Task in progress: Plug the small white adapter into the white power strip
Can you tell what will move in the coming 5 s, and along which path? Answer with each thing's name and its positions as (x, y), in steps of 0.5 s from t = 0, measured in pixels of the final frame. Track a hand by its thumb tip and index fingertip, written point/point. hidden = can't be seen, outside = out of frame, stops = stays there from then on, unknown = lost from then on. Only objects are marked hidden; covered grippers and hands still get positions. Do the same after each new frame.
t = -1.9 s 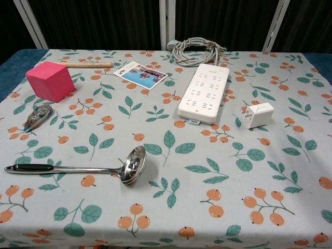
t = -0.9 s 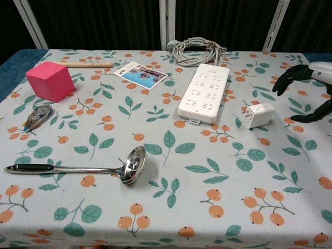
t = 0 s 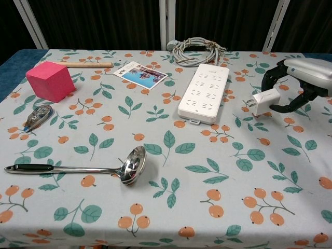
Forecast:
small white adapter: (266, 102) (291, 89) (285, 93) (283, 95) (283, 96) (283, 96) hidden hidden (283, 96) stops
white power strip: (204, 93) (204, 93) (204, 93) (204, 93) (204, 93) (204, 93) (204, 93) (218, 95) (225, 95) stops
five-fingered robot hand: (270, 107)/(265, 92) (300, 93)/(289, 81) (293, 96)/(281, 86) (290, 96)/(272, 82) (291, 91)/(263, 65) (234, 92)/(210, 64) (175, 107)/(154, 82) (200, 112)/(176, 88) (241, 97)/(222, 64) (288, 80)/(280, 53) (289, 94)/(286, 84)

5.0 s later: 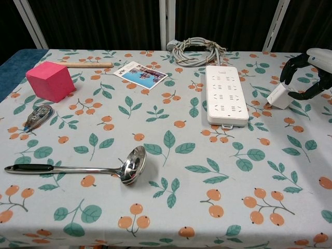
small white adapter: (283, 96) (283, 96) (275, 91) (264, 88) (249, 89) (246, 94) (244, 96) (242, 98) (242, 99) (244, 101) (245, 100)
five-fingered robot hand: (289, 94)/(286, 84) (288, 98)/(287, 87) (281, 93)/(280, 80) (269, 90)/(266, 76) (252, 91)/(246, 76) (248, 95)/(243, 81) (246, 97)/(241, 82) (245, 100)/(239, 85) (244, 101)/(239, 86) (247, 104)/(239, 87) (253, 96)/(237, 71)

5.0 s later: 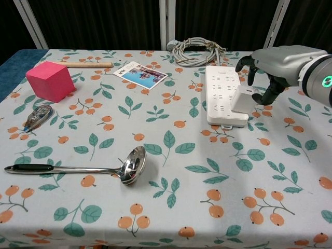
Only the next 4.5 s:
five-fingered robot hand: (253, 96)/(237, 71) (242, 66)/(236, 74) (232, 72)/(243, 89) (226, 76)/(243, 97) (222, 77)/(239, 98) (216, 79)/(233, 99) (217, 78)/(234, 100) (222, 71)/(239, 92) (247, 58)/(260, 80) (280, 44)/(286, 69)

